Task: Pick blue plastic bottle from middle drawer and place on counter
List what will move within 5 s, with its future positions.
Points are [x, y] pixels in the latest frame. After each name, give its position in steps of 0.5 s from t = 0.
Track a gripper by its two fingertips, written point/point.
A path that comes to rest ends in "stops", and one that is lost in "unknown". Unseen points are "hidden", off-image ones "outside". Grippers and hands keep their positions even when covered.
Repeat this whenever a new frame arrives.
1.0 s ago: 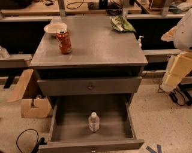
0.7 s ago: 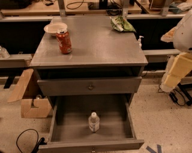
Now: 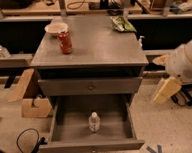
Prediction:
clear plastic bottle: [94, 123] [94, 123] [94, 123] [94, 123] [94, 123] [94, 123] [94, 123] [94, 123] [94, 123] [93, 123] [91, 126]
robot gripper with yellow fingers: [154, 61]/[156, 102] [146, 72]/[143, 111] [139, 84]/[129, 120] [135, 86]/[126, 123] [125, 92]/[118, 128] [113, 100]/[108, 134] [104, 103]/[101, 134] [99, 104]/[96, 134] [97, 105]/[94, 134] [92, 112]/[89, 133] [88, 117]/[85, 131]

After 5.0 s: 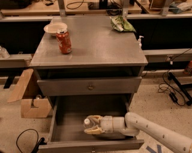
clear plastic bottle: [91, 126] [92, 123] [102, 111] [113, 93] [120, 70] [128, 47] [128, 32] [123, 31] [121, 36] stops
robot gripper with yellow fingers: [88, 117]/[85, 131] [90, 114]/[87, 127] [100, 101]/[96, 113] [110, 82]/[107, 92] [117, 60]/[114, 68] [124, 37]/[121, 43] [124, 22]/[121, 26] [119, 22]/[116, 25] [117, 27]/[114, 30] [116, 28]/[113, 31] [116, 27]/[113, 31]

